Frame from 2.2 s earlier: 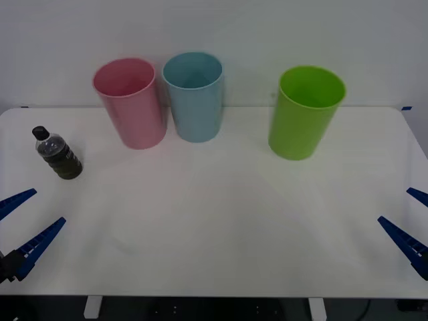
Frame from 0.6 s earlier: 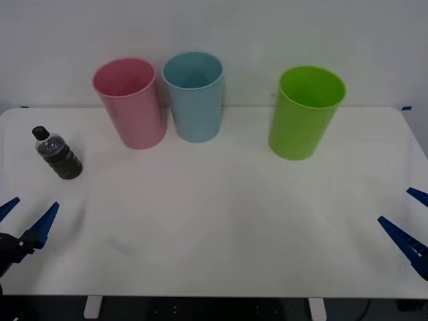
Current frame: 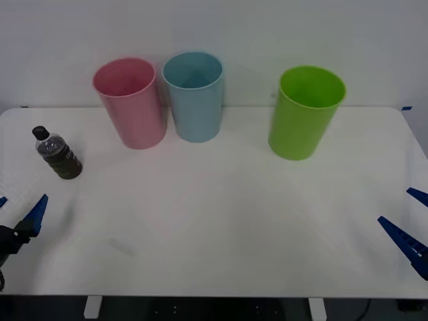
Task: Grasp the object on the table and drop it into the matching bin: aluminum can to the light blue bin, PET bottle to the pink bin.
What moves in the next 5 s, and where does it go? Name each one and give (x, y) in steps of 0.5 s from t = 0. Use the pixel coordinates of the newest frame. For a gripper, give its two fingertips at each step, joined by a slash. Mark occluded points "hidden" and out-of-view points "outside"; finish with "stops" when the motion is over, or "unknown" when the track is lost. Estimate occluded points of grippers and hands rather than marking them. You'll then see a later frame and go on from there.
PET bottle with black cap: (59, 154) (59, 154) (59, 154) (59, 154) (59, 154) (59, 154) (61, 154) (61, 153) (53, 147) (33, 129) (24, 93)
robot's left gripper: (42, 197)/(4, 200) (49, 184)/(12, 187) (62, 173)/(26, 175) (72, 161)/(36, 163) (77, 152)/(42, 155) (80, 149)/(46, 151) (72, 150)/(57, 151) (70, 150)/(63, 151) (62, 143)/(54, 144) (39, 127)/(30, 127) (24, 85)/(15, 86)

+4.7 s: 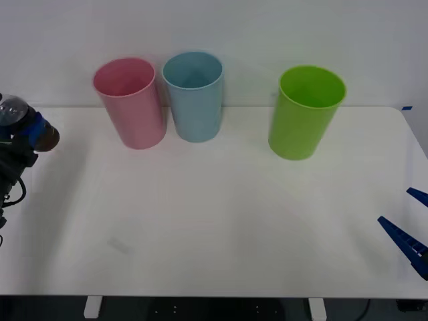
PET bottle with black cap: (25, 122) (23, 79) (40, 45) (75, 35) (101, 31) (113, 30) (122, 52) (142, 106) stops
robot's left gripper: (32, 114)/(22, 114) (26, 70)/(17, 71) (45, 33)/(37, 33) (87, 30)/(79, 29) (114, 27)/(106, 25) (122, 25)/(114, 24) (134, 26)/(101, 20) (132, 27)/(97, 22) (110, 40)/(77, 38) (81, 69)/(49, 64) (51, 114)/(17, 101)

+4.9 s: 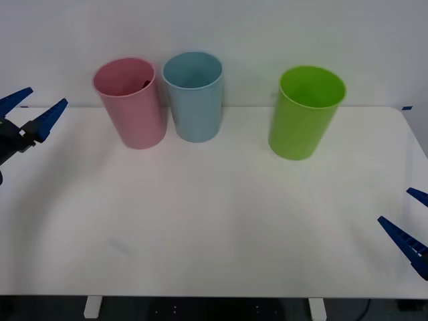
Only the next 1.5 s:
robot's left gripper: (60, 102)/(27, 92) (27, 145)/outside (9, 183)/outside (2, 197)/outside

